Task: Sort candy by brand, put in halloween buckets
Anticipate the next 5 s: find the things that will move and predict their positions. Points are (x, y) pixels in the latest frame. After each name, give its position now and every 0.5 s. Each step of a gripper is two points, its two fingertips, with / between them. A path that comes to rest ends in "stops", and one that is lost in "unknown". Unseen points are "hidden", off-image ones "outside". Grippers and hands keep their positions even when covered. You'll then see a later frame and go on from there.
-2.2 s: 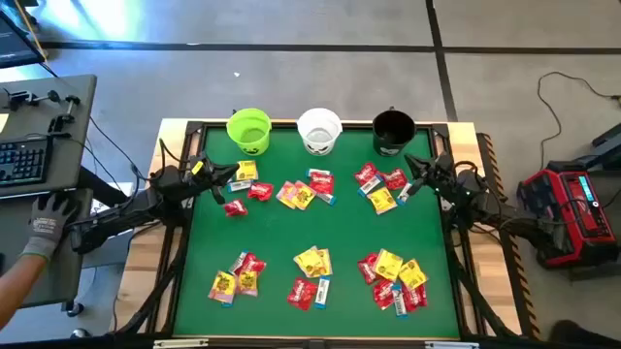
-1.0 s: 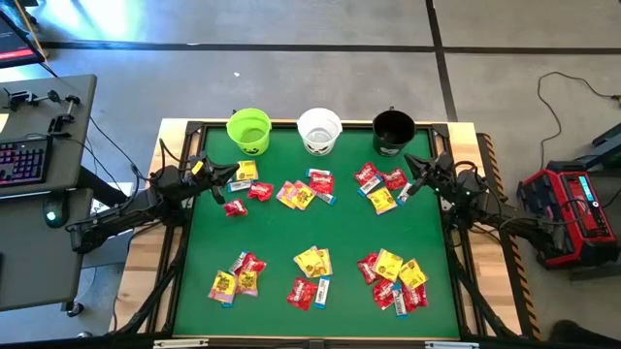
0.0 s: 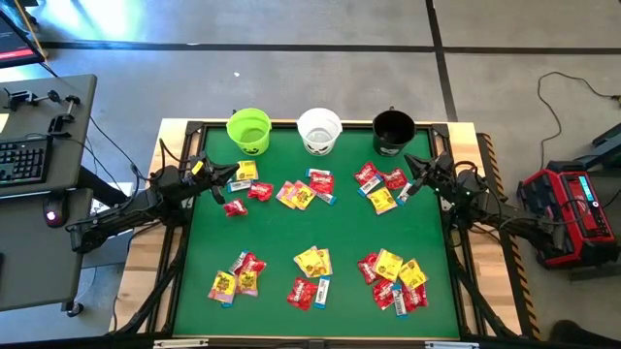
robot's left gripper: (240, 167)/(240, 167) (240, 166)/(240, 166) (239, 165)/(239, 165) (235, 157)/(235, 157) (233, 158)/(233, 158) (241, 150)/(241, 150) (271, 154)/(271, 154) (293, 164)/(293, 164) (299, 179)/(301, 182) (299, 177)/(303, 181) (292, 179)/(299, 186)

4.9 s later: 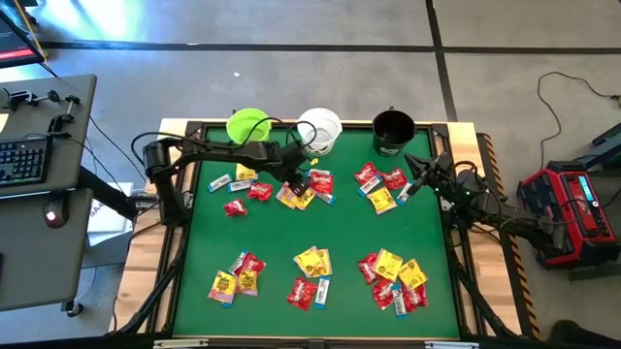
robot's left gripper: (293, 177)/(300, 183) (294, 182)/(300, 189) (298, 186)/(301, 189) (304, 182)/(304, 182) (306, 166)/(306, 166) (289, 132)/(289, 132) (295, 163)/(297, 166) (304, 183)/(307, 189) (301, 186)/(306, 194) (303, 188)/(307, 195) (305, 192)/(306, 193)

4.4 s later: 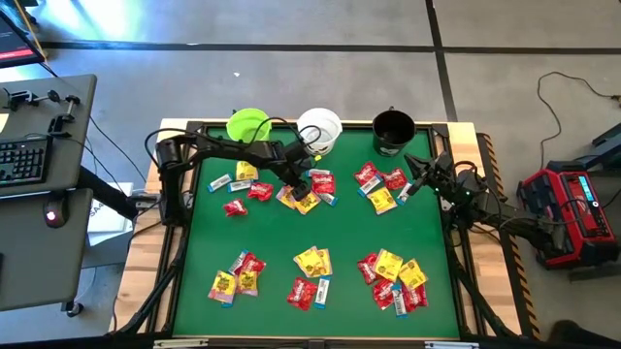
yellow Sour Patch candy packet: (306, 200) (307, 193) (308, 187) (309, 180) (286, 147) (264, 127) (253, 130) (252, 136) (251, 138) stops
robot's left gripper: (302, 187)/(307, 194) (305, 191)/(307, 194) (307, 188)/(307, 188) (308, 171)/(308, 171) (288, 140)/(288, 140) (253, 118)/(253, 118) (252, 125)/(252, 125) (248, 128)/(248, 128) (248, 131)/(248, 131) (248, 128)/(251, 130) (259, 119)/(264, 124)

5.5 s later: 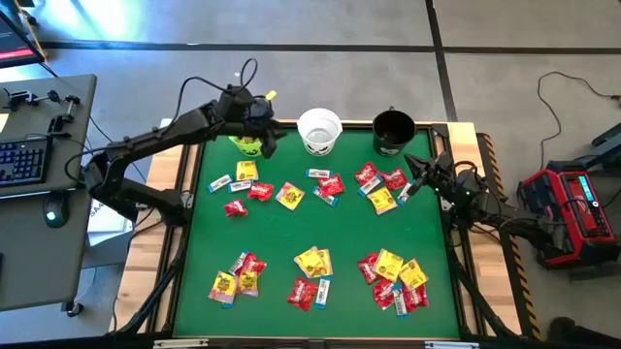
robot's left gripper: (285, 128)/(288, 134) (298, 139)/(299, 143) (306, 135)/(306, 136) (308, 129)/(308, 129) (309, 132)/(309, 132) (311, 148)/(311, 148) (308, 153)/(308, 153) stops
robot's right gripper: (405, 155)/(405, 155) (405, 155)/(405, 155) (405, 154)/(405, 154) (409, 150)/(409, 150) (408, 154)/(408, 154) (397, 164)/(398, 163) (387, 179)/(394, 173) (376, 193)/(382, 186) (372, 201)/(379, 191) (370, 205)/(375, 197) (364, 201)/(364, 201)

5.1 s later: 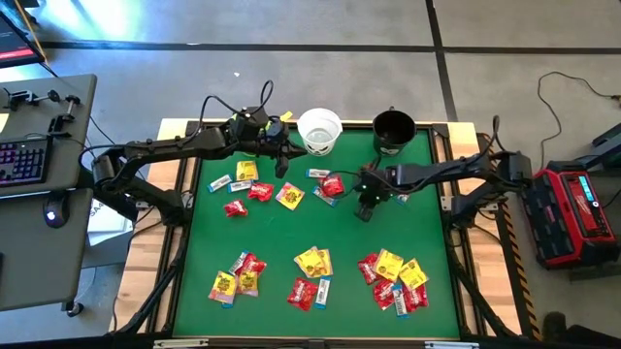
yellow Sour Patch candy packet: hidden hidden (320, 162) (311, 161) (299, 149) (287, 137) (273, 127) (255, 129) (253, 136) (250, 139) (248, 139)
robot's left gripper: (307, 153)/(307, 153) (309, 157)/(309, 159) (316, 154)/(316, 165) (320, 158)/(320, 168) (318, 159)/(318, 160) (307, 143)/(307, 143) (258, 130)/(258, 130) (245, 133)/(245, 133) (253, 134)/(254, 135) (252, 124)/(257, 129) (263, 113)/(267, 119)
robot's right gripper: (358, 200)/(358, 200) (329, 179)/(329, 179) (317, 168)/(317, 168) (314, 168)/(314, 168) (314, 164)/(314, 162) (313, 158)/(318, 147) (315, 159)/(320, 148) (314, 156)/(320, 145) (315, 156)/(321, 145) (319, 156)/(323, 149) (318, 160)/(318, 160)

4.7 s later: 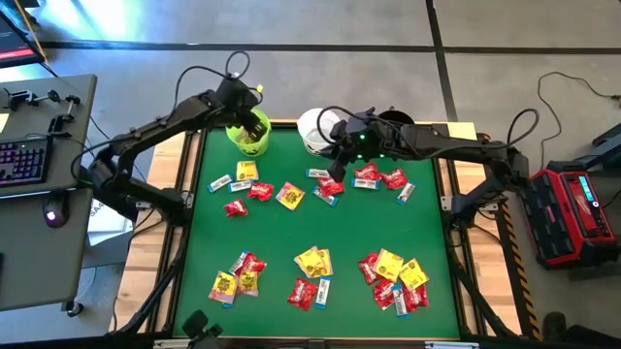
robot's left gripper: (254, 115)/(260, 120) (271, 117)/(274, 121) (285, 124)/(287, 128) (294, 133)/(296, 137) (302, 148)/(303, 152) (305, 160)/(306, 165) (306, 163)/(307, 168) (306, 165)/(307, 170) (306, 169)/(307, 173) stops
robot's right gripper: (320, 155)/(321, 154) (317, 161)/(317, 161) (345, 180)/(345, 180) (375, 208)/(375, 208) (373, 232)/(376, 226) (383, 256)/(387, 247) (383, 259)/(388, 252) (385, 255)/(385, 255) (395, 261)/(397, 255) stops

